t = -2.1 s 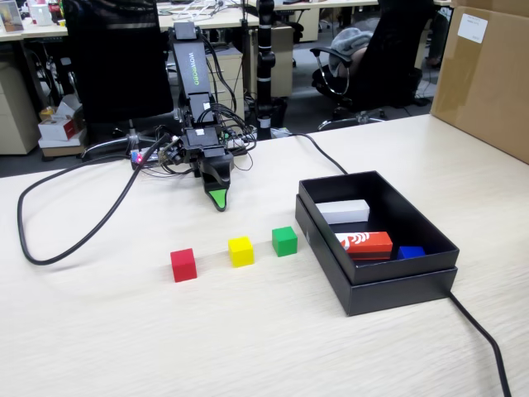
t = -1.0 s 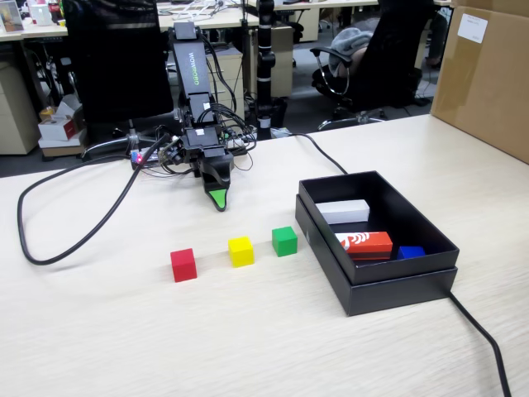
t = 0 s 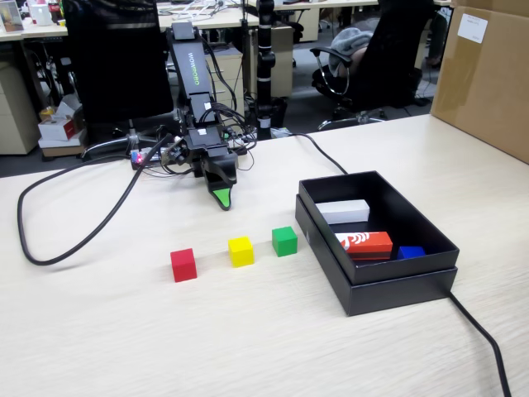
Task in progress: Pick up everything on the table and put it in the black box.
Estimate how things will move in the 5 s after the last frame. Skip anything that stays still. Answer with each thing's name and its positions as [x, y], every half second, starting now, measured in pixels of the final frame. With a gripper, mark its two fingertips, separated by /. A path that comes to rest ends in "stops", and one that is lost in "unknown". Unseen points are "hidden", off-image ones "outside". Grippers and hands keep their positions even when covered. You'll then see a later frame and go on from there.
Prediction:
red cube: [184, 265] [184, 265] [184, 265] [184, 265] [184, 265] [184, 265] [184, 264] [189, 235] [242, 206] [323, 190] [338, 208]
robot gripper: [226, 209]/[230, 185] [214, 204]/[220, 197] [190, 182]/[185, 183] [167, 208]/[156, 217] [178, 237]/[174, 252] [184, 259]/[183, 276] [184, 263]/[182, 280] [189, 237]/[186, 251] [239, 208]/[244, 221] [317, 190]/[333, 201] [330, 207]/[348, 219]

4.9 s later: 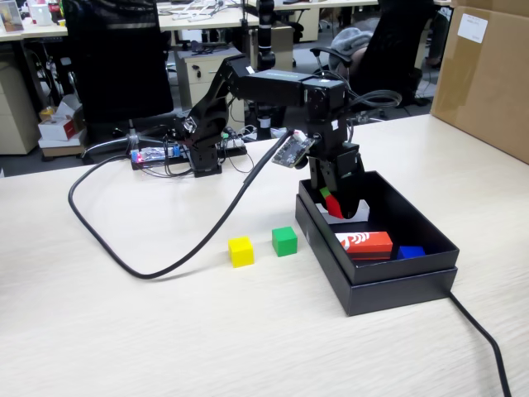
red cube: [338, 207] [337, 215] [344, 229] stops
yellow cube: [241, 251] [241, 251] [241, 251] [241, 251] [241, 251] [241, 251] [241, 251] [253, 192] [340, 134] [349, 193] [347, 204]
robot gripper: [330, 206]/[348, 218] [329, 213]/[347, 225] [330, 210]/[366, 213] [280, 165]/[315, 153] [232, 214]/[250, 222] [235, 232]/[247, 242] [237, 250]/[245, 262] [249, 194]/[258, 205] [332, 136]/[355, 139] [341, 192]/[361, 203] [335, 202]/[362, 211]

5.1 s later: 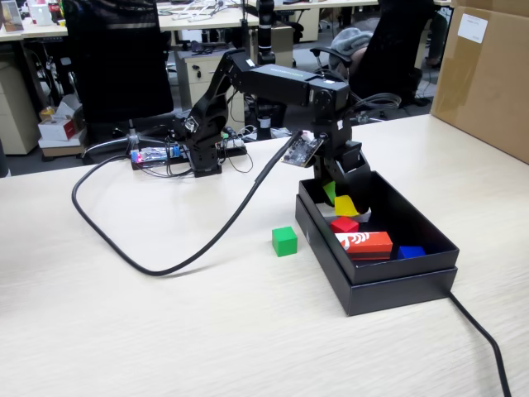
yellow cube: [346, 207] [354, 215] [360, 221] stops
green cube: [284, 241] [284, 241] [284, 241] [284, 241] [284, 241] [284, 241] [282, 237] [283, 193] [332, 154] [342, 197] [345, 210]
robot gripper: [334, 204]/[362, 213] [305, 191]/[334, 193] [280, 190]/[307, 190] [275, 209]/[297, 215] [275, 223]/[295, 231] [275, 236]/[292, 247] [275, 237]/[287, 247] [274, 196]/[288, 206] [322, 157]/[341, 164] [332, 196]/[352, 206] [327, 194]/[355, 195]

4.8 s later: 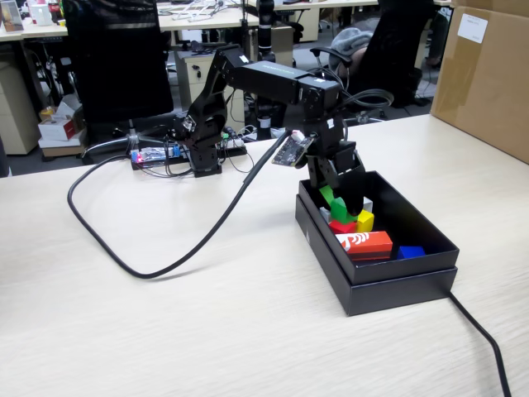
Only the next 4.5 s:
robot gripper: [331, 208]/[355, 215] [322, 175]/[355, 164] [254, 198]/[271, 193] [228, 201]/[237, 191] [214, 213]/[219, 192] [217, 211]/[220, 184] stops

